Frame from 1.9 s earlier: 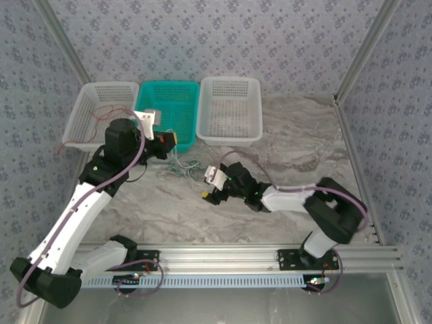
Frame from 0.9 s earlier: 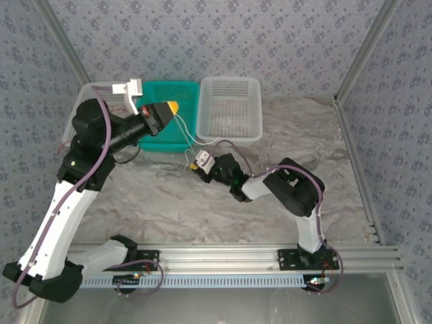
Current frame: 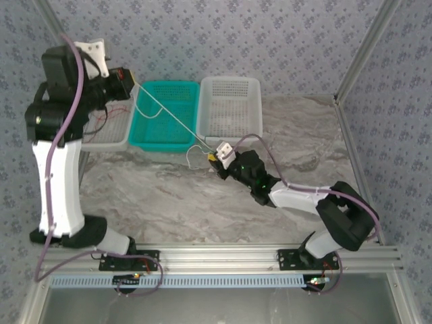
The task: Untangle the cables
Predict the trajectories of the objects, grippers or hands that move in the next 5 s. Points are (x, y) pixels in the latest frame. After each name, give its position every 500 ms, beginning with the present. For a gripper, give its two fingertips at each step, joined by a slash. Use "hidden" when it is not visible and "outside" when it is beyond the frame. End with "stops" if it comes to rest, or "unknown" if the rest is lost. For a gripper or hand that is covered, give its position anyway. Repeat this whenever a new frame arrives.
white cable: (165, 113) (166, 116) (131, 105) (150, 101) (176, 117) (202, 139) (212, 146) (212, 143) (200, 142) (203, 153) (230, 164)
white cable: (197, 157) (200, 169) (171, 141) (157, 121) (176, 138) (205, 163) (217, 172) (218, 171) (222, 166) (227, 168) (225, 173)
green cable: (208, 153) (211, 159) (176, 141) (170, 120) (187, 138) (209, 165) (218, 173) (219, 170) (226, 163) (237, 164) (240, 168)
green cable: (213, 161) (210, 166) (173, 145) (153, 124) (172, 145) (199, 176) (211, 188) (213, 186) (221, 185) (232, 188) (238, 193)
robot's left gripper: (126, 72)/(127, 72) (130, 69)/(130, 69) (99, 44)/(99, 43) (160, 67)/(160, 66) (148, 32)/(149, 32) (218, 112)/(218, 112) (213, 113)/(213, 113) (212, 117)/(212, 117) (156, 100)/(156, 100) (135, 145)/(142, 141) (181, 158)/(191, 160)
robot's right gripper: (210, 155)/(212, 153) (213, 171)/(215, 169) (231, 197)/(235, 196) (231, 191)/(244, 184) (228, 165)/(249, 154) (246, 172)/(268, 165) (232, 187)/(252, 178) (209, 174)/(227, 170) (219, 169)/(220, 169) (235, 176)/(236, 175) (233, 177)/(234, 176)

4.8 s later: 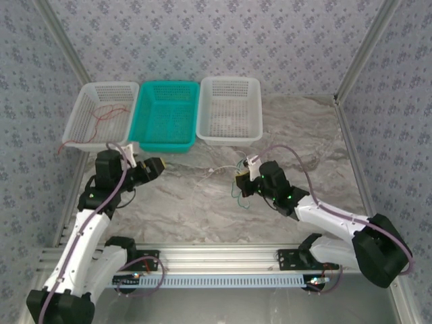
white cable: (231, 164) (229, 163) (227, 160) (222, 152) (206, 141) (172, 113) (138, 107) (150, 98) (154, 97) (168, 115) (172, 119)
white cable: (224, 172) (227, 175) (229, 177) (229, 175) (232, 176) (238, 179) (244, 181) (246, 182) (248, 182) (254, 170) (249, 166)
green cable: (241, 169) (238, 167) (236, 166) (236, 167) (234, 169) (251, 163) (259, 162) (261, 162) (263, 161) (264, 153) (258, 149)
green cable: (238, 193) (238, 193) (238, 193) (242, 194) (236, 192) (241, 186) (246, 184) (248, 183) (249, 181) (250, 173) (243, 171)
robot's left gripper: (155, 165)/(164, 161) (200, 150)/(212, 154) (213, 155)/(225, 162) (207, 132)/(207, 132) (180, 114)/(180, 114) (141, 81)/(142, 81) (104, 73)/(104, 73) (120, 57)/(121, 57) (141, 53)/(145, 52) (144, 76)/(166, 73) (223, 152)/(236, 165)
robot's right gripper: (235, 175)/(236, 175) (233, 179)/(234, 178) (228, 181)/(229, 180) (236, 177)/(237, 176) (236, 185)/(242, 180) (247, 182)/(248, 181) (258, 181)/(259, 181) (258, 181)/(258, 181) (259, 180)/(260, 180) (260, 173)/(260, 173) (257, 160)/(257, 160)

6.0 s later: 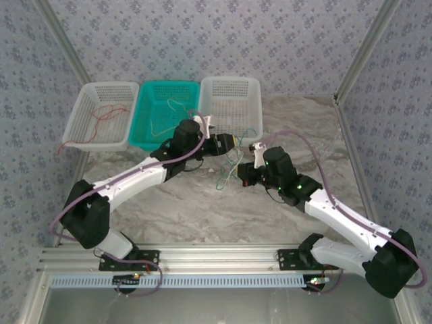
white cable: (234, 161) (234, 160) (236, 157) (236, 155) (236, 160) (238, 164) (229, 168) (217, 161) (219, 155) (226, 154) (228, 153)
green cable: (243, 142) (244, 139) (241, 137) (242, 150) (249, 163) (257, 168) (269, 175) (259, 166) (242, 154) (238, 152) (237, 147)
green cable: (227, 171) (227, 169) (230, 165) (242, 166) (252, 174) (256, 175) (265, 180) (257, 174) (240, 164) (236, 161) (236, 157)
robot's left gripper: (228, 139)/(236, 138) (234, 137)/(240, 136) (231, 140)/(231, 140) (219, 142)/(219, 142) (205, 138)/(205, 138) (190, 130)/(190, 130) (163, 137)/(164, 137) (169, 151)/(174, 149) (198, 155)/(209, 159) (222, 161)/(233, 166) (233, 158)/(238, 161)
robot's right gripper: (236, 166)/(237, 166) (236, 163)/(236, 162) (243, 160)/(244, 160) (246, 156)/(246, 156) (271, 171)/(271, 171) (275, 176)/(276, 177) (297, 188)/(297, 188) (276, 177)/(276, 177) (253, 165)/(254, 165) (247, 157)/(247, 157) (243, 153)/(243, 153)

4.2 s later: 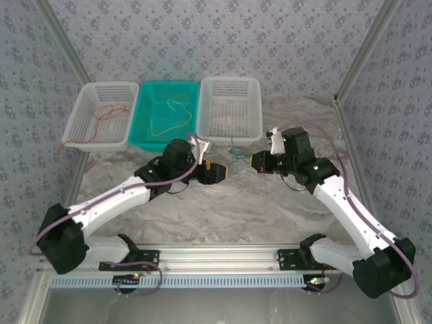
white cable: (223, 155) (227, 153) (224, 155) (218, 162) (227, 171) (233, 171) (229, 161) (196, 169) (193, 173) (197, 171) (201, 166)
green cable: (237, 151) (237, 150) (231, 150) (221, 156) (226, 157) (241, 161) (275, 150) (281, 141) (238, 114) (221, 107) (221, 107)
green cable: (235, 162) (236, 159) (232, 160) (224, 167) (229, 174) (232, 178) (218, 178) (198, 169) (194, 172) (198, 171) (202, 167)
robot's left gripper: (217, 164)/(228, 168) (219, 161)/(231, 166) (235, 159)/(237, 160) (218, 166)/(219, 166) (228, 178)/(228, 178) (233, 178)/(233, 179) (214, 183)/(215, 183) (193, 176)/(193, 176) (190, 179)/(190, 179) (196, 178)/(196, 178) (200, 168)/(200, 168)
robot's right gripper: (250, 160)/(250, 160) (244, 154)/(244, 154) (245, 150)/(245, 151) (289, 138)/(289, 138) (226, 154)/(240, 155) (226, 151)/(227, 151) (286, 132)/(287, 132) (300, 120)/(300, 121) (236, 78)/(237, 78) (227, 81)/(245, 82) (227, 134)/(242, 131)

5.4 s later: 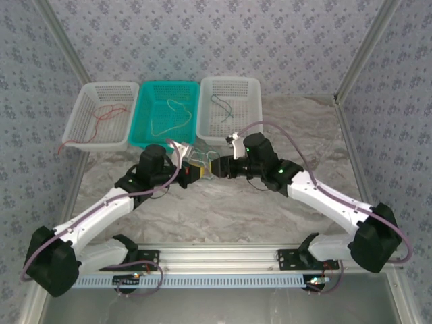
white cable: (204, 161) (206, 161) (240, 157) (232, 150) (224, 146) (222, 155) (219, 168) (222, 173) (234, 168) (250, 166) (267, 165)
green cable: (205, 163) (207, 161) (230, 168) (225, 161) (218, 155) (204, 154) (201, 160) (195, 161) (185, 155) (179, 151) (163, 155)
robot's left gripper: (204, 168)/(205, 168) (205, 168)/(205, 169) (170, 161)/(170, 161) (187, 150)/(197, 149) (206, 152)/(206, 152) (180, 145)/(181, 145) (181, 144)/(182, 144) (179, 143)/(180, 143) (153, 135)/(153, 135) (131, 136)/(132, 136) (125, 140)/(126, 139)
robot's right gripper: (209, 165)/(216, 163) (211, 161)/(211, 161) (247, 166)/(248, 166) (234, 155)/(234, 155) (229, 152)/(230, 152) (264, 162)/(267, 165) (222, 169)/(235, 162) (206, 185)/(215, 176) (244, 174)/(244, 173) (284, 175)/(285, 176) (289, 174)/(289, 175)

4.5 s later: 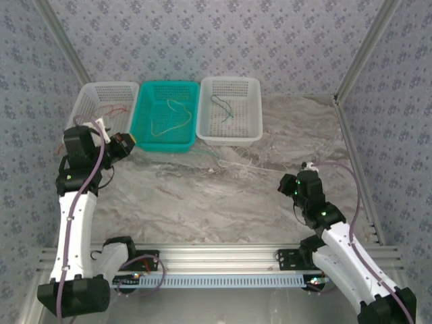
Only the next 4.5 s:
white cable: (250, 166) (267, 165) (238, 115) (201, 124) (169, 134) stops
green cable: (179, 151) (163, 155) (180, 177) (182, 182) (185, 184) (206, 158) (226, 122) (238, 108) (219, 123) (219, 123)
robot's left gripper: (131, 136)/(132, 136) (126, 140)/(126, 139) (151, 151)/(151, 151) (154, 158)/(155, 158) (152, 154)/(152, 154) (178, 127)/(179, 127) (202, 91)/(203, 91) (215, 78)/(222, 77) (221, 84)/(230, 84) (215, 113)/(224, 119)
robot's right gripper: (285, 176)/(285, 176) (288, 174)/(289, 175) (234, 110)/(235, 109) (181, 86)/(182, 86) (163, 102)/(175, 101) (227, 85)/(242, 84) (272, 137)/(298, 135) (272, 143)/(298, 141) (271, 144)/(297, 143) (265, 148)/(290, 151)

